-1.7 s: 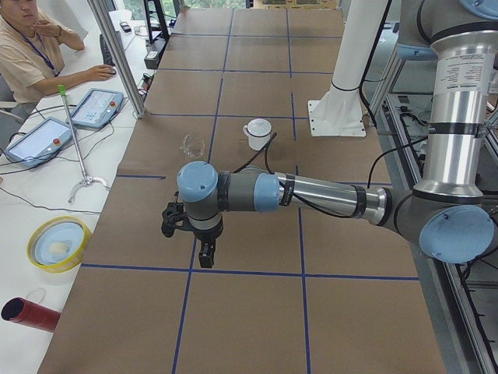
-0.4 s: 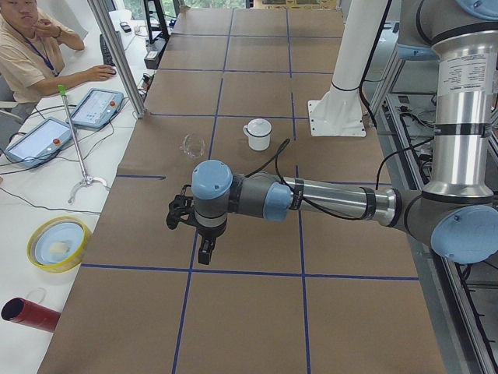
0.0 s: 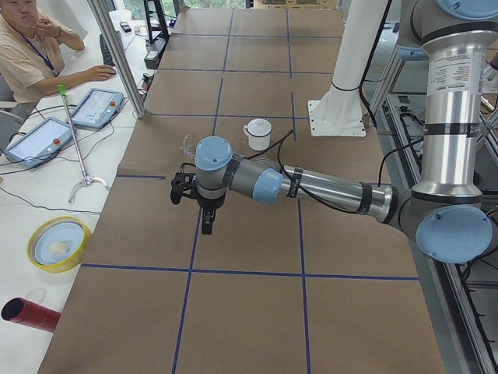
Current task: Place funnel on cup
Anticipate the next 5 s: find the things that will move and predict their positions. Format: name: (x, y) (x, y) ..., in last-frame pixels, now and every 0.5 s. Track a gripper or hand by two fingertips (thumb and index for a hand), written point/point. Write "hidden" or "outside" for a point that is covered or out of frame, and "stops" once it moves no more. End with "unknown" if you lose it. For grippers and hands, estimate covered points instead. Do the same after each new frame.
white round lid: (259, 127) (259, 127) (259, 127) (259, 127) (259, 127) (259, 127) (259, 127) (257, 130) (254, 132) (254, 136) (256, 147)
robot's left gripper: (207, 231)/(212, 206) (209, 191)/(209, 169) (222, 154)/(220, 135) (245, 131)/(240, 116) (258, 127)/(253, 115) (261, 128)/(256, 118) (260, 126)/(258, 121) (258, 119)/(255, 114) (251, 117)/(249, 111) (255, 139)/(253, 133) (258, 154)/(256, 148)

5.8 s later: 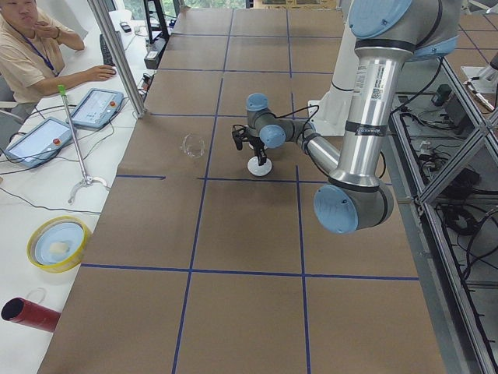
clear glass funnel: (193, 146) (193, 146) (193, 146) (193, 146) (192, 144) (191, 140) (189, 136) (202, 128) (225, 116) (240, 118) (254, 123)
human hand on the left: (36, 28)/(37, 23) (36, 28)/(37, 23) (36, 29)/(37, 23) (39, 30)/(37, 25) (43, 32)/(41, 29) (49, 34)/(48, 35) (55, 37)/(54, 41) (58, 37)/(57, 43) (58, 37)/(57, 43) (53, 48)/(52, 56) (48, 60)/(47, 70)
robot's left gripper: (261, 165)/(258, 157) (252, 155)/(246, 139) (221, 140)/(208, 125) (193, 142)/(177, 128) (189, 146)/(174, 133) (184, 143)/(176, 136) (180, 134)/(179, 133) (186, 115)/(186, 114) (214, 106)/(214, 105) (237, 109)/(236, 109) (249, 117)/(248, 117)

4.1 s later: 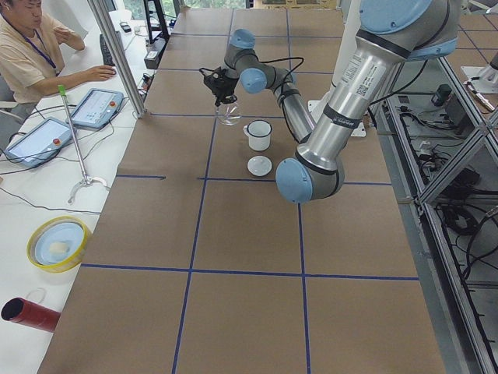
clear glass funnel: (228, 115) (242, 119) (256, 123) (260, 126) stops
human hand on the left: (58, 37)/(57, 43) (52, 49)/(52, 58) (47, 62)/(47, 72) (36, 83)/(36, 95) (30, 95)/(28, 106) (30, 94)/(27, 103) (29, 71)/(28, 74) (27, 45)/(24, 42) (27, 30)/(24, 24) (29, 28)/(26, 23) (30, 27)/(28, 22)
robot's left gripper: (218, 107)/(218, 106) (239, 109)/(238, 109) (250, 118)/(249, 118) (251, 120)/(250, 120) (252, 122)/(252, 121) (252, 122)/(252, 121) (251, 123)/(251, 122) (255, 124)/(246, 118) (248, 120)/(237, 109) (223, 132)/(220, 118) (197, 179)/(202, 160)

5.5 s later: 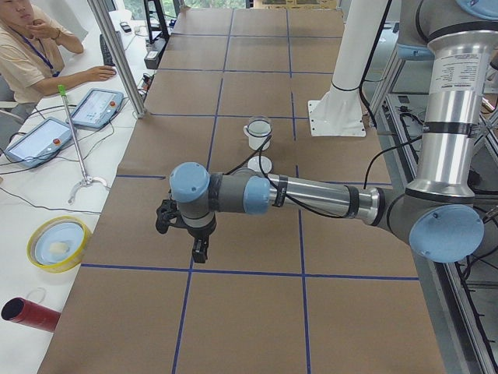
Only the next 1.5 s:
human hand on the left: (31, 27)/(28, 24) (36, 29)/(35, 25) (35, 33)/(30, 31) (34, 35)/(26, 36)
robot's left gripper: (204, 255)/(209, 228) (218, 270)/(222, 241) stops

